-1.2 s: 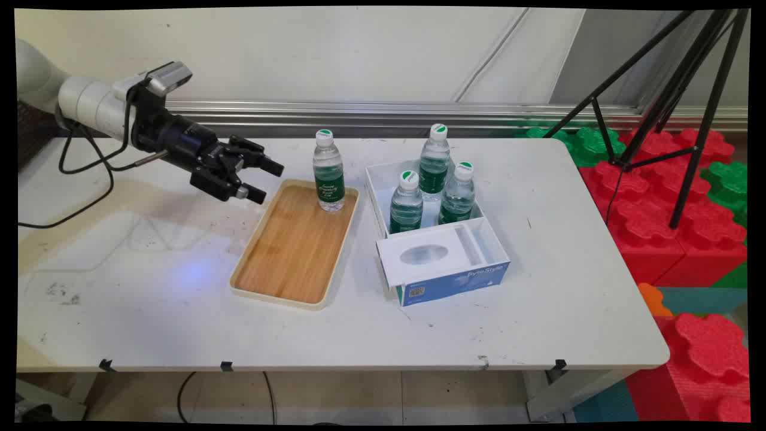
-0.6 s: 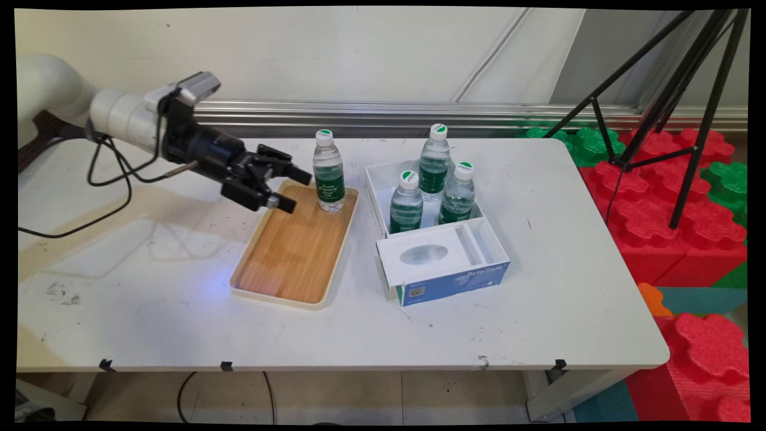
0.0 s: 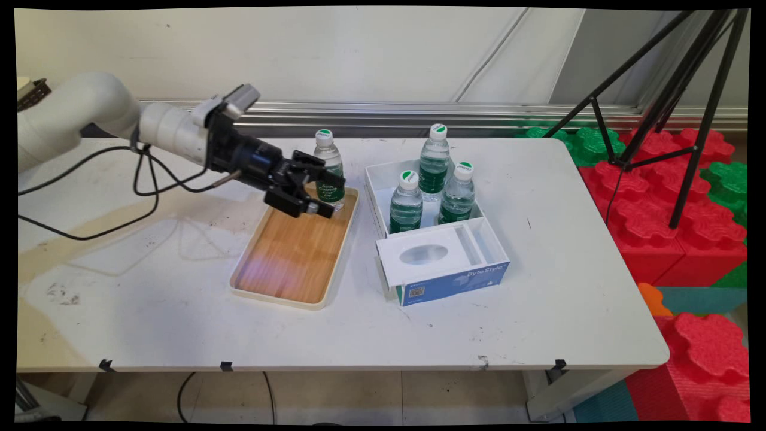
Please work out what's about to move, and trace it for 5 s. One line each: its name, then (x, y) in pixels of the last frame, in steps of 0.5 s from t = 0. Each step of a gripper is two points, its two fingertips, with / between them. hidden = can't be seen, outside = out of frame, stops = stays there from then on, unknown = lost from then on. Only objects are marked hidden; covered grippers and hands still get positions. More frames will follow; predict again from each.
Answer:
black two-finger gripper: (333, 212)/(345, 183) (362, 214)/(370, 184) (375, 214)/(383, 184) (389, 212)/(394, 182) (398, 210)/(401, 180) (405, 209)/(406, 179) (409, 210)/(409, 180) (410, 212)/(410, 181) (409, 215)/(409, 185) (411, 219)/(411, 189) (417, 218)/(417, 193)

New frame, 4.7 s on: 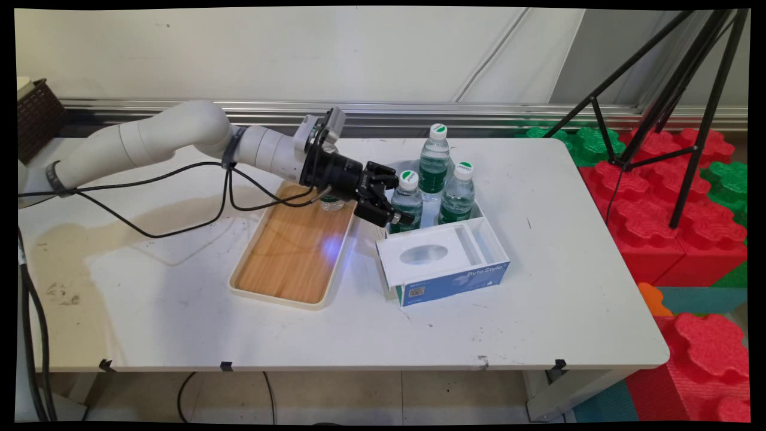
water bottle with green label: (406, 210) (406, 208) (402, 207) (397, 196) (391, 165) (377, 142) (335, 160) (302, 183) (291, 210) (293, 229) (301, 237)
black two-finger gripper: (413, 220)/(413, 190) (420, 216)/(420, 196) (416, 214)/(417, 196) (410, 199)/(411, 181) (403, 164)/(405, 146) (389, 142)/(391, 124) (345, 159)/(351, 140) (309, 182)/(320, 163) (297, 212)/(308, 191) (299, 233)/(311, 212) (309, 243)/(320, 220)

